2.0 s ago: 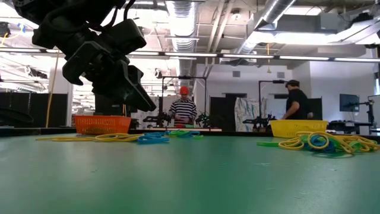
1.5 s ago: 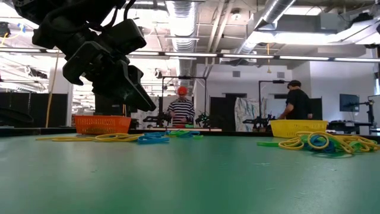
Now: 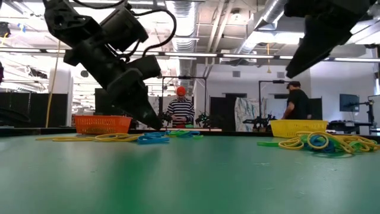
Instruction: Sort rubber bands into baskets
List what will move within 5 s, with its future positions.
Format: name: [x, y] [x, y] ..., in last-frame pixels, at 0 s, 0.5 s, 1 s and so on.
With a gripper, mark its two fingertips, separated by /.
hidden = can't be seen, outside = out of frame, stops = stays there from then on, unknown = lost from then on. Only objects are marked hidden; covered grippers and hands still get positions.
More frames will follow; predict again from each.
blue rubber band: [153, 140] [157, 138] [160, 137] [184, 74] [183, 17] [177, 11] [178, 12] hidden [223, 149] [223, 149] [218, 149]
robot's left gripper: [160, 129]/[161, 128] [164, 145]/[164, 145] [179, 134]/[179, 134] [200, 63]/[200, 63] outside outside outside [202, 22]/[191, 9] [186, 69]/[173, 56] [159, 107]/[147, 97] [157, 113]/[144, 104]
robot's right gripper: [289, 71]/[289, 76] [284, 102]/[283, 101] [278, 101]/[277, 100] [238, 64]/[237, 68] [226, 12]/[217, 25] [200, 9]/[190, 23] [192, 17]/[192, 18] [211, 44]/[211, 44] [256, 70]/[253, 72] [236, 140]/[228, 135] [227, 156]/[223, 154]

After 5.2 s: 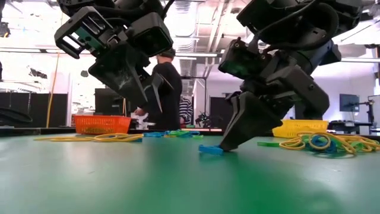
blue rubber band: [216, 149] [271, 117] [330, 83] hidden hidden hidden hidden hidden hidden hidden hidden
blue rubber band: [130, 139] [130, 139] [130, 139] [130, 139] [130, 139] [130, 139] [130, 139] [130, 139] [130, 139] [126, 134] [133, 104]
yellow rubber band: [119, 137] [119, 137] [119, 137] [119, 137] [119, 137] [119, 137] [119, 137] [119, 137] [119, 137] [119, 135] [123, 121]
robot's left gripper: [157, 114]/[145, 105] [161, 118]/[150, 111] [162, 118]/[152, 112] [164, 119]/[155, 114] [166, 124]/[160, 120] [163, 123]/[161, 123] [136, 103]/[136, 104] [113, 129]/[115, 128] [112, 135]/[114, 134] [118, 137]/[118, 137] [129, 99]/[129, 99]
robot's right gripper: [228, 156]/[228, 156] [274, 103]/[274, 103] [357, 77]/[357, 77] outside outside outside [356, 47]/[347, 56] [299, 44]/[296, 47] [298, 43]/[295, 47] [299, 53]/[295, 55] [292, 64]/[290, 63]

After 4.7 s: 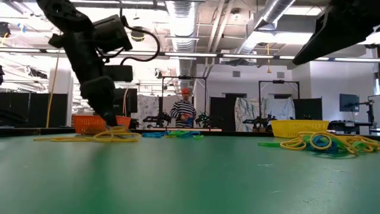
blue rubber band: [123, 131] [139, 86] [146, 80] [150, 81] [149, 80] [148, 79] [166, 84] [221, 85] [337, 78] hidden hidden
yellow rubber band: [119, 134] [126, 112] [136, 109] [138, 109] [138, 110] [137, 111] [129, 128] [123, 141] stops
robot's left gripper: [116, 127]/[116, 127] [135, 85]/[135, 85] [144, 77]/[144, 77] [146, 75]/[146, 75] [145, 75]/[145, 75] [143, 78]/[143, 78] [134, 85]/[134, 84] [128, 88]/[127, 86] [135, 82]/[135, 80] [139, 77]/[139, 76] [140, 77]/[140, 76]
robot's right gripper: [296, 61]/[293, 61] [283, 57]/[282, 58] [226, 40]/[228, 46] [169, 70]/[177, 77] [143, 82]/[151, 89] [146, 86]/[149, 88] [155, 93]/[156, 93] [223, 92]/[223, 92] [351, 62]/[351, 62] outside outside

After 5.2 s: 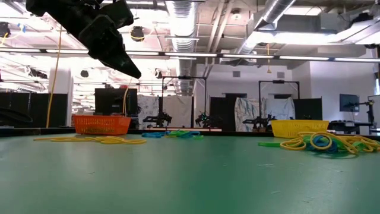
yellow rubber band: [123, 141] [123, 141] [123, 141] [123, 141] [123, 141] [129, 136] [161, 103] [181, 78] [180, 82] [193, 87] [215, 94]
robot's left gripper: [140, 77]/[140, 76] [140, 77]/[140, 76] [137, 80]/[137, 79] [128, 132]/[125, 134] [122, 140]/[119, 142] [127, 141]/[127, 141] [175, 89]/[175, 89] [187, 68]/[187, 68] [184, 71]/[184, 71] [180, 73]/[180, 73] [178, 77]/[176, 76]
robot's right gripper: outside outside outside [313, 36]/[309, 39] [298, 61]/[298, 60] [289, 68]/[289, 68] [256, 64]/[254, 67] [217, 73]/[217, 74] [185, 85]/[188, 84] [184, 87]/[185, 87] [192, 93]/[192, 93]

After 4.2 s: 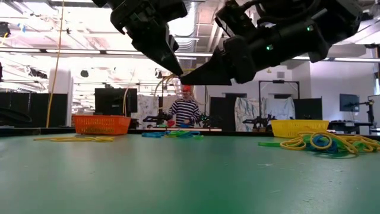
yellow rubber band: [179, 83] [201, 90] [224, 97] [246, 103] [270, 96] [294, 102] [301, 114] hidden hidden hidden hidden
robot's left gripper: [180, 74]/[180, 74] [180, 72]/[180, 72] [174, 81]/[171, 80] [152, 114]/[148, 115] [158, 118]/[154, 116] [165, 94]/[155, 88] [166, 92]/[157, 85] [165, 93]/[156, 87] [165, 94]/[155, 88] [162, 103]/[158, 105] [129, 115]/[126, 119]
robot's right gripper: [182, 83]/[185, 82] [185, 88]/[185, 88] [204, 89]/[204, 89] [244, 87]/[244, 87] [271, 83]/[271, 83] [291, 96]/[291, 96] [291, 111]/[292, 111] [292, 123]/[296, 121] [281, 103]/[290, 102] [257, 87]/[263, 88] [235, 82]/[240, 83]

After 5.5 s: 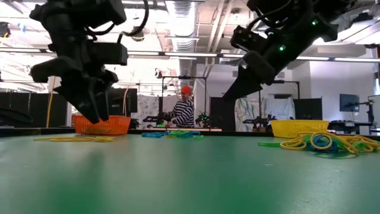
yellow rubber band: [97, 139] [97, 139] [97, 139] [104, 136] [111, 134] [127, 120] [156, 89] [168, 78] [168, 79] [184, 86] [218, 85]
robot's left gripper: [105, 121]/[97, 124] [100, 139]/[94, 141] [102, 138]/[98, 140] [104, 139]/[102, 139] [103, 143]/[103, 143] [139, 107]/[139, 107] [165, 72]/[165, 72] [176, 53]/[176, 53] [171, 59]/[171, 59] [161, 77]/[158, 74] [146, 99]/[140, 96]
robot's right gripper: [223, 102]/[226, 101] [220, 97]/[222, 96] [218, 95]/[221, 95] [218, 95]/[221, 95] [216, 93]/[219, 93] [213, 88]/[216, 90] [186, 72]/[190, 75] [167, 67]/[171, 72] [168, 78]/[168, 79] [178, 92]/[178, 92] [213, 88]/[213, 88]

